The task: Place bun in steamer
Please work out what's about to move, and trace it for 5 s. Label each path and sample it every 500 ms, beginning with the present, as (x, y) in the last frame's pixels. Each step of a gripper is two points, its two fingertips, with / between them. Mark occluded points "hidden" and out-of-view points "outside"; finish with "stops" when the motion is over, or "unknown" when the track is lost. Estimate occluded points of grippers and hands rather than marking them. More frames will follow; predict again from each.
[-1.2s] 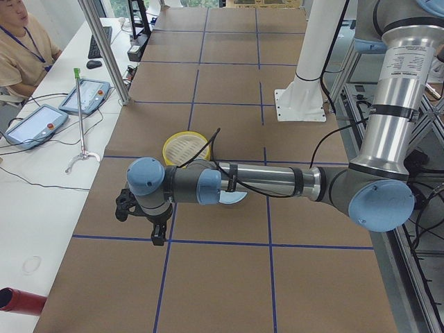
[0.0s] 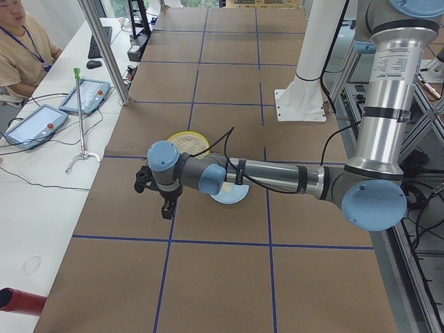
small white bun: (226, 186) (226, 186) (226, 186) (226, 186) (226, 186) (226, 186) (226, 186) (226, 185) (220, 174) (214, 163) (200, 151)
black robot gripper: (166, 219)/(170, 209) (184, 206)/(187, 198) (202, 194)/(205, 186) (216, 185)/(219, 178) (216, 186)/(219, 179) (217, 188)/(220, 180) (218, 189)/(220, 182) (218, 190)/(220, 184) (213, 178)/(215, 172) (208, 166)/(210, 161) (194, 153)/(196, 148)

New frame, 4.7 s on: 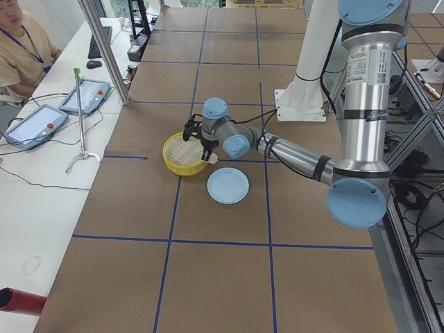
small white bun: (211, 158) (191, 145) stops
black robot gripper: (205, 160)/(207, 155) (185, 147)/(187, 142) (185, 148)/(186, 143) (188, 151)/(189, 146) (180, 155)/(181, 149) (167, 159)/(168, 152) (158, 168)/(160, 160) (170, 201)/(173, 192) (183, 234)/(185, 223) (195, 264)/(198, 251) (202, 263)/(204, 250)

